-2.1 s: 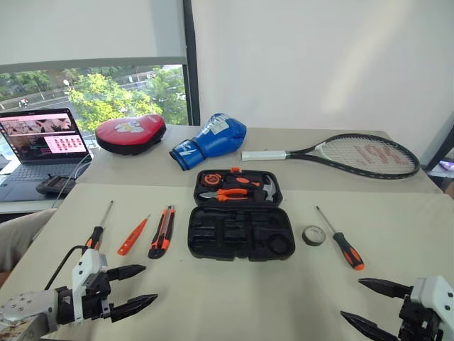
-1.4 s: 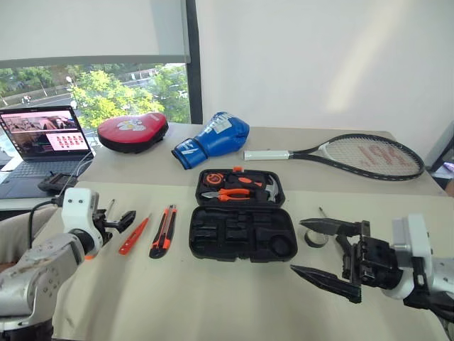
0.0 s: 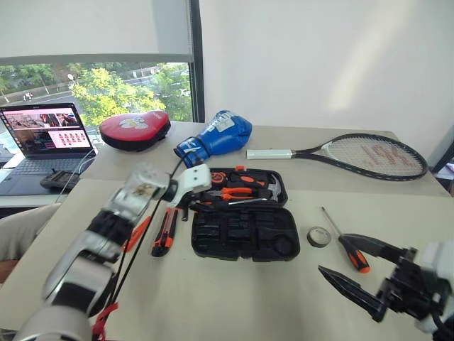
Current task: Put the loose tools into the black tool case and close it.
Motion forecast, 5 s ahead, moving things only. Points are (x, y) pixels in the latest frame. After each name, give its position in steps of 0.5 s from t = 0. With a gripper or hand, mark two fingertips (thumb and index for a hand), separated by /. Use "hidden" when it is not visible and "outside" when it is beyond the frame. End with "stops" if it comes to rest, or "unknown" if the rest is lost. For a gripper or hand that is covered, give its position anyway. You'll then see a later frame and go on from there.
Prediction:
black and orange screwdriver: (221, 205) (220, 215) (219, 214) (221, 212) (223, 211) (221, 212) (219, 213) (220, 213) (218, 213) stops
black and orange screwdriver: (348, 245) (344, 242) (343, 242) (347, 243) (349, 244) (347, 244) (344, 243) (346, 242) (330, 233) (255, 217) (252, 223)
orange and black utility knife: (165, 231) (161, 233) (160, 233) (164, 232) (166, 232) (164, 234) (162, 235) (163, 234) hidden (159, 237) (157, 237)
left gripper: (216, 203)/(215, 210) (212, 212)/(210, 219) (216, 212)/(214, 220) (224, 209)/(222, 215) (230, 206)/(230, 213) (228, 207)/(231, 218) (226, 208)/(232, 222) (227, 224)/(226, 258) (215, 226)/(218, 259) (186, 212)/(195, 239) (184, 214)/(194, 239)
right gripper: (340, 235)/(318, 266) (346, 239)/(316, 268) (344, 238)/(315, 268) (341, 237)/(313, 266) (343, 236)/(315, 262) (352, 238)/(323, 255) (360, 240)/(331, 249) (353, 233)/(330, 242) (335, 227)/(325, 233) (257, 212)/(253, 220) (254, 217)/(250, 224)

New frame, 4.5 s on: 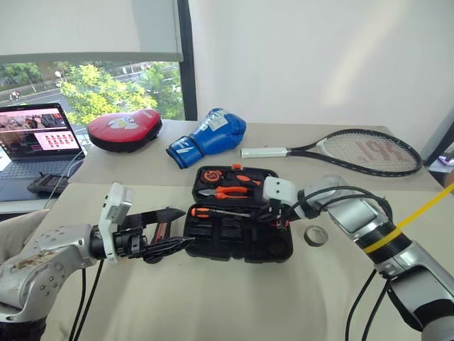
black and orange screwdriver: (217, 213) (215, 215) (214, 217) (212, 218) (210, 222) (210, 221) (215, 221) stops
black and orange screwdriver: (255, 217) (252, 223) (249, 227) (248, 227) (245, 232) (245, 232) (249, 232) stops
orange voltage tester pen: hidden hidden hidden hidden (126, 243) (123, 247) (129, 238) (164, 227) (213, 225) (215, 233) (216, 232)
black tool case: (238, 216) (236, 218) (234, 219) (232, 220) (230, 224) (230, 224) (234, 224) stops
left gripper: (186, 212)/(195, 239) (184, 214)/(194, 239) (181, 217)/(191, 242) (172, 224)/(180, 249) (162, 222)/(172, 245) (124, 224)/(145, 232) (114, 243)/(131, 247) (155, 231)/(158, 237) (200, 220)/(199, 229) (201, 227)/(200, 236) (201, 227)/(200, 235)
right gripper: (257, 212)/(253, 220) (254, 217)/(250, 224) (252, 220)/(249, 226) (252, 217)/(251, 222) (250, 221)/(248, 230) (268, 202)/(261, 226) (283, 212)/(275, 250) (293, 224)/(281, 263) (312, 240)/(294, 278) (322, 244)/(301, 282) (322, 245)/(301, 283)

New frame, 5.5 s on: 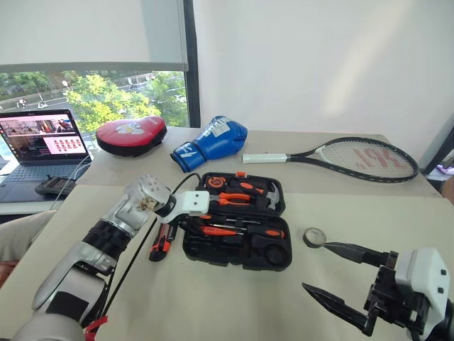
orange voltage tester pen: (218, 231) (218, 232) (219, 232) (220, 232) (219, 233) (218, 234) (218, 236) (217, 238) (218, 236) (225, 237) (224, 237)
left gripper: (205, 227)/(204, 236) (204, 225)/(204, 237) (219, 212)/(219, 215) (229, 226)/(228, 229) (220, 220)/(218, 224) (209, 222)/(208, 226) (205, 226)/(204, 230) (200, 229)/(200, 234) (198, 230)/(198, 236) (212, 229)/(212, 232) (214, 230)/(213, 233)
human hand on the left: (16, 263)/(12, 269) (16, 259)/(13, 268) (20, 257)/(16, 265) (19, 255)/(17, 263) (17, 255)/(19, 263) (22, 260)/(17, 268) (25, 263)/(19, 272) (27, 265)/(21, 275) (27, 266)/(20, 276) (22, 258)/(16, 267) (21, 260)/(15, 269)

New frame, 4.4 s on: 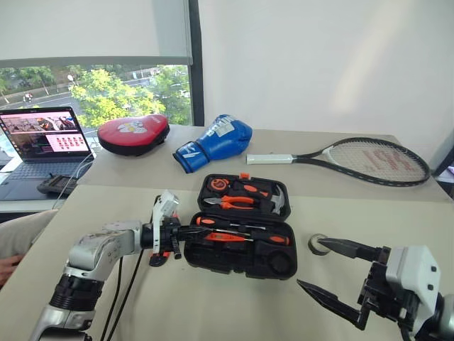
orange and black utility knife: (164, 240) (164, 240) (163, 239) (165, 239) (164, 239) (165, 238) (165, 238) (167, 237) (168, 236) (168, 234) (169, 232)
left gripper: (212, 229)/(211, 232) (214, 229)/(213, 233) (215, 230)/(214, 234) (216, 233)/(214, 242) (231, 229)/(230, 233) (232, 229)/(230, 233) (233, 228)/(232, 232) (233, 224)/(231, 228) (195, 230)/(205, 238) (156, 236)/(178, 247) (160, 238)/(182, 242)
right gripper: (317, 240)/(297, 279) (317, 242)/(297, 281) (318, 244)/(297, 282) (317, 241)/(297, 280) (318, 244)/(297, 283) (318, 242)/(298, 281) (319, 239)/(298, 278) (319, 234)/(299, 273) (312, 238)/(295, 280) (305, 243)/(291, 288) (300, 241)/(287, 286)

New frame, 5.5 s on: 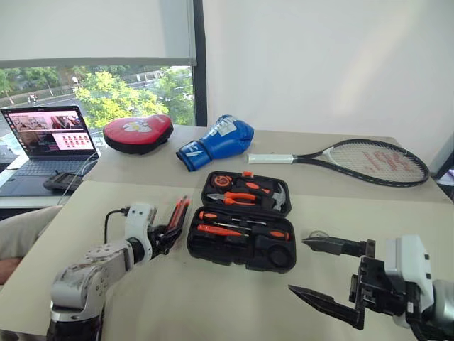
orange and black utility knife: (175, 222) (228, 237) (227, 251) (229, 251) (226, 253) stops
roll of black tape: (319, 241) (319, 239) (319, 239) (321, 241) (316, 240) (315, 241) (317, 240) (311, 242) (297, 248) (284, 254) (276, 255)
left gripper: (168, 227)/(182, 230) (215, 234)/(219, 247) (211, 244)/(211, 255) (233, 236)/(232, 239) (223, 238)/(222, 241) (222, 239)/(221, 246) (219, 231)/(225, 259) (212, 233)/(221, 267) (208, 233)/(218, 266) (204, 234)/(215, 264) (205, 221)/(215, 243)
right gripper: (302, 241)/(288, 286) (311, 242)/(295, 286) (314, 246)/(297, 289) (312, 245)/(295, 287) (316, 249)/(297, 292) (313, 247)/(296, 285) (319, 237)/(301, 260) (311, 235)/(298, 250) (295, 241)/(284, 257) (279, 248)/(271, 263) (270, 231)/(263, 244)

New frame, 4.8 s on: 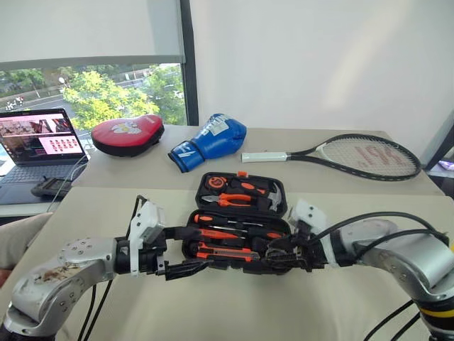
black tool case: (239, 224) (237, 223) (236, 222) (235, 222) (238, 210) (244, 226) (244, 241) (241, 241) (238, 217) (234, 213) (235, 214)
left gripper: (202, 232)/(214, 261) (209, 204)/(217, 217) (211, 187)/(215, 191) (205, 187)/(207, 191) (199, 177)/(199, 182) (194, 197)/(194, 204) (186, 217)/(186, 224) (177, 222)/(178, 224) (203, 210)/(206, 220) (223, 229)/(226, 245) (221, 228)/(225, 246)
right gripper: (269, 244)/(260, 261) (272, 211)/(267, 220) (273, 193)/(270, 197) (273, 194)/(271, 199) (283, 188)/(282, 192) (301, 207)/(297, 217) (300, 241)/(295, 251) (283, 272)/(280, 276) (284, 223)/(276, 232) (271, 227)/(253, 242) (268, 224)/(254, 235)

